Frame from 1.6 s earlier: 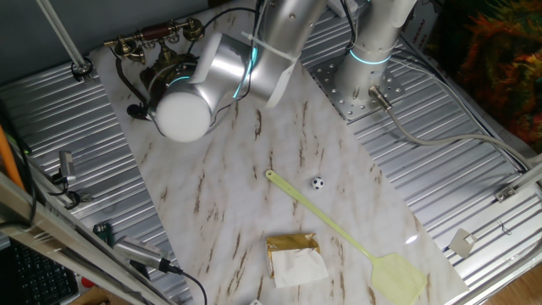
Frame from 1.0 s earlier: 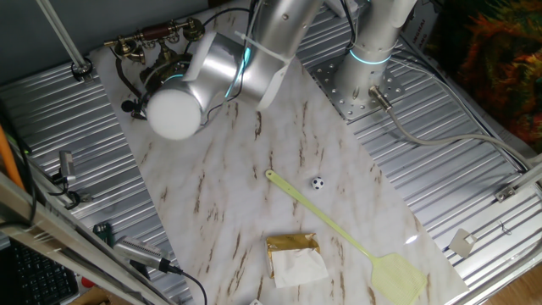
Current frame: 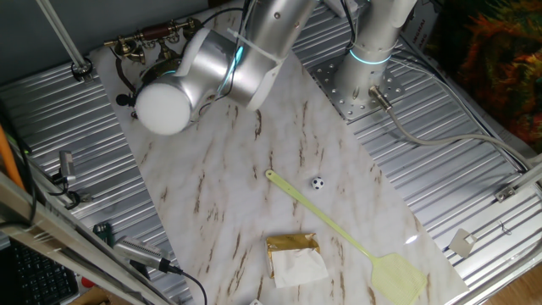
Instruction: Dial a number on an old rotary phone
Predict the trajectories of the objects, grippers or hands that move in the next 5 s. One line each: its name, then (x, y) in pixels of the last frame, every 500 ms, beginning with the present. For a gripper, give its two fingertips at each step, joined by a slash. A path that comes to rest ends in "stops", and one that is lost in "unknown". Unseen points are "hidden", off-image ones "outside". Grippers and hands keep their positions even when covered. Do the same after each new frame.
gripper: (204, 71)/(201, 70) (204, 72)/(202, 71) (205, 73)/(203, 71) (205, 73)/(203, 72) (206, 74)/(205, 73) (207, 75)/(205, 73) (207, 75)/(206, 74) (208, 76)/(206, 74) (208, 77)/(207, 75) (209, 79)/(208, 77) (211, 81)/(209, 80)

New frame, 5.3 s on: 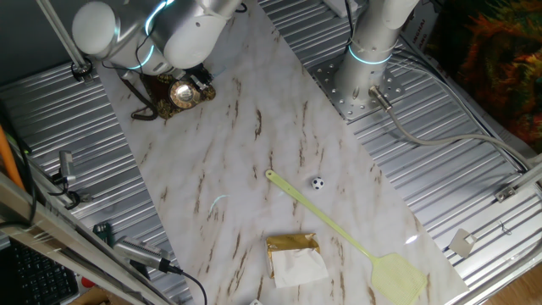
gripper: (210, 82)/(209, 80) (211, 84)/(209, 82) (210, 86)/(209, 84) (210, 88)/(209, 86) (209, 90)/(208, 88) (210, 91)/(209, 89) (210, 93)/(209, 91) (209, 95)/(209, 93) (209, 97)/(209, 95) (209, 99)/(208, 97) (208, 102)/(208, 100)

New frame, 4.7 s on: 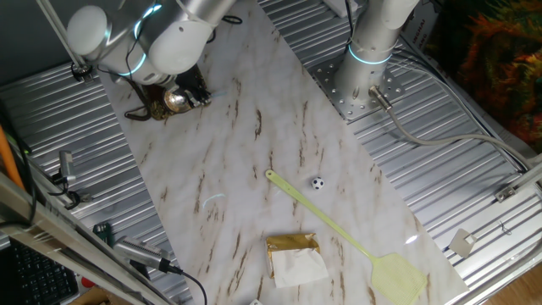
gripper: (209, 101)/(208, 99) (209, 103)/(208, 101) (208, 104)/(207, 102) (207, 105)/(206, 103) (206, 107)/(205, 105) (206, 108)/(205, 106) (203, 109)/(202, 107) stops

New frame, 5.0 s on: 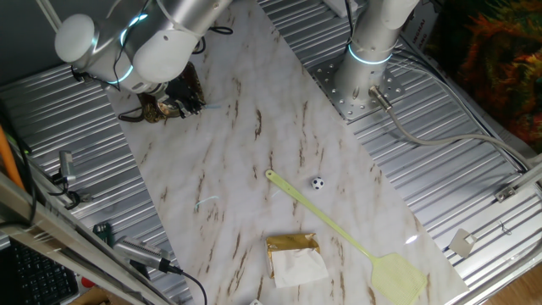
gripper: (202, 111)/(201, 109) (202, 111)/(201, 109) (202, 111)/(201, 109) (202, 111)/(201, 109) (202, 111)/(201, 109) (203, 108)/(202, 106) (204, 105)/(203, 103) (204, 101)/(203, 99) (204, 99)/(203, 97) (205, 96)/(204, 94) (206, 91)/(204, 89)

